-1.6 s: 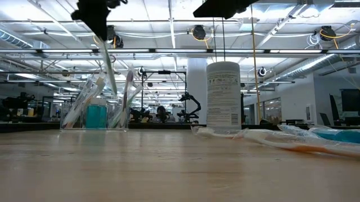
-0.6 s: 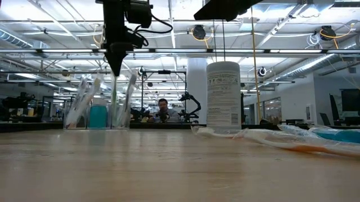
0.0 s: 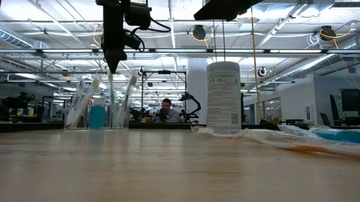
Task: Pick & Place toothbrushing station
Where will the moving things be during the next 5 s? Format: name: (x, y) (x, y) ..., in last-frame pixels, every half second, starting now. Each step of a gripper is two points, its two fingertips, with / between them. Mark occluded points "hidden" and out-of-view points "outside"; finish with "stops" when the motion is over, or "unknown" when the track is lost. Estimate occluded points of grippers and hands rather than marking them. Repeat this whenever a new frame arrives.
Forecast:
wrapped orange toothbrush: (232, 134) (232, 134) (232, 134) (232, 134) (232, 134) (233, 134) (222, 127) (191, 109) (106, 79) (90, 71) (90, 67)
robot's left gripper: (110, 69)/(111, 73) (113, 65)/(115, 70) (142, 54)/(144, 55) (188, 47)/(186, 41) (219, 94)/(220, 90) (203, 133)/(206, 135) (202, 137)/(202, 138) (155, 102)/(155, 102) (72, 58)/(70, 59) (75, 50)/(73, 51) (78, 44)/(75, 45)
robot's right gripper: (196, 17)/(199, 15) (196, 17)/(199, 15) (202, 21)/(205, 21) (219, 34)/(221, 33) stops

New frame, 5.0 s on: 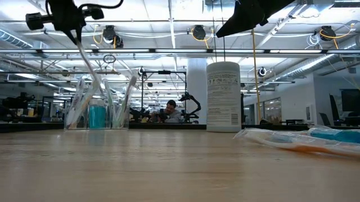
wrapped orange toothbrush: (90, 67) (92, 66) (96, 64) (99, 54) (97, 44) (86, 61) (73, 59) (70, 67) (69, 79) (69, 89) (73, 93)
robot's left gripper: (78, 44)/(75, 45) (80, 42)/(77, 42) (79, 42)/(76, 43) (79, 37)/(78, 37) (70, 25)/(70, 23) (63, 48)/(65, 48) (55, 37)/(57, 36) (43, 46)/(47, 45) (48, 52)/(52, 52) (53, 65)/(56, 65) (60, 70)/(63, 70)
robot's right gripper: (218, 34)/(221, 33) (217, 33)/(219, 33) (216, 34)/(218, 34) (215, 41)/(216, 39) (214, 43)/(216, 42) (213, 43)/(215, 42) (211, 43)/(213, 43) (211, 43)/(212, 43) (210, 41)/(211, 41) (207, 37)/(208, 37) (207, 37)/(208, 37)

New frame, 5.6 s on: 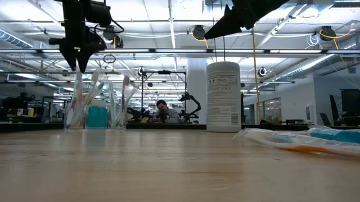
wrapped blue toothbrush: (312, 134) (312, 134) (312, 134) (312, 134) (312, 134) (312, 134) (304, 132) (264, 120) (207, 79) (170, 65) (164, 58)
robot's left gripper: (74, 71)/(82, 73) (89, 66)/(94, 68) (103, 53)/(105, 54) (117, 45)/(117, 45) (117, 32)/(118, 32) (108, 29)/(109, 28) (108, 29)/(109, 29) (102, 18)/(102, 18) (112, 12)/(112, 11) (127, 51)/(127, 48) (150, 54)/(146, 45)
robot's right gripper: (206, 36)/(208, 35) (206, 35)/(207, 34) (204, 37)/(206, 38) (201, 58)/(202, 60) (247, 106)/(250, 107) (256, 121)/(261, 122) (269, 134)/(273, 134) (215, 95)/(216, 96) (183, 39)/(183, 40) (157, 28)/(157, 29) (154, 23)/(155, 24)

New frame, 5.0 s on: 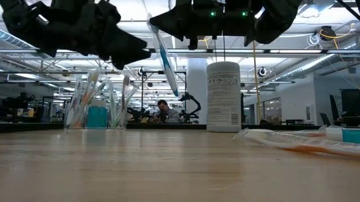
wrapped blue toothbrush: (164, 58) (166, 61) (166, 70) (161, 80) (134, 65) (122, 74) (116, 90) (117, 99) (119, 100) stops
robot's left gripper: (150, 54)/(146, 45) (167, 53)/(166, 46) (166, 56)/(166, 55) (163, 70)/(163, 69) (136, 58)/(136, 58) (113, 59)/(114, 58) (117, 84)/(119, 84) (116, 89)/(121, 89) (122, 58)/(129, 60) (137, 59)/(142, 59) (149, 53)/(151, 50)
robot's right gripper: (154, 23)/(155, 24) (155, 25)/(155, 26) (155, 31)/(157, 33) (159, 48)/(163, 51) (180, 64)/(184, 64) (185, 73)/(188, 72) (181, 69)/(184, 70) (182, 72)/(186, 73) (184, 76)/(188, 77) (188, 78)/(191, 78) (256, 92)/(258, 92)

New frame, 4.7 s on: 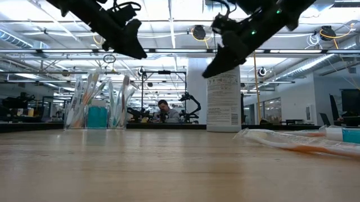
wrapped blue toothbrush: (335, 135) (335, 135) (335, 135) (329, 134) (319, 134) (310, 134) (304, 134) (276, 123) (242, 42) (176, 57) (158, 71)
robot's left gripper: (142, 58)/(146, 57) (148, 53)/(150, 49) (148, 53)/(150, 50) (148, 54)/(150, 51) (148, 54)/(150, 51) (148, 55)/(150, 51) (147, 55)/(150, 51) (147, 55)/(150, 51) (148, 54)/(151, 50) (147, 53)/(149, 46) (141, 83)/(145, 76)
robot's right gripper: (204, 74)/(206, 75) (286, 98)/(291, 98) (333, 121)/(339, 118) (325, 131)/(330, 131) (282, 119)/(284, 123) (291, 111)/(292, 113) (300, 131)/(299, 131) (281, 124)/(280, 124) (235, 32)/(234, 32) (176, 54)/(175, 53) (155, 71)/(155, 70)

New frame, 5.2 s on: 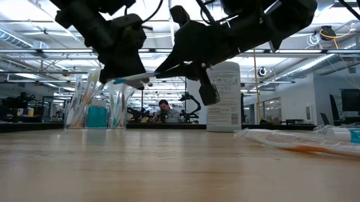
wrapped blue toothbrush: (156, 74) (164, 86) (157, 79) (153, 79) (146, 71) (126, 52) (96, 55) (75, 73) (75, 94) (77, 98) (77, 101)
robot's left gripper: (143, 88)/(147, 81) (157, 77)/(160, 70) (153, 88)/(157, 82) (157, 85)/(158, 83) (151, 89)/(152, 88) (128, 49)/(129, 48) (95, 63)/(97, 63) (78, 76)/(81, 76) (79, 86)/(82, 86) (84, 98)/(86, 98) (86, 99)/(89, 99)
robot's right gripper: (161, 74)/(160, 73) (167, 86)/(166, 84) (164, 79)/(163, 78) (162, 77)/(162, 74) (163, 79)/(161, 71) (162, 79)/(162, 72) (154, 76)/(154, 71) (145, 64)/(145, 58) stops

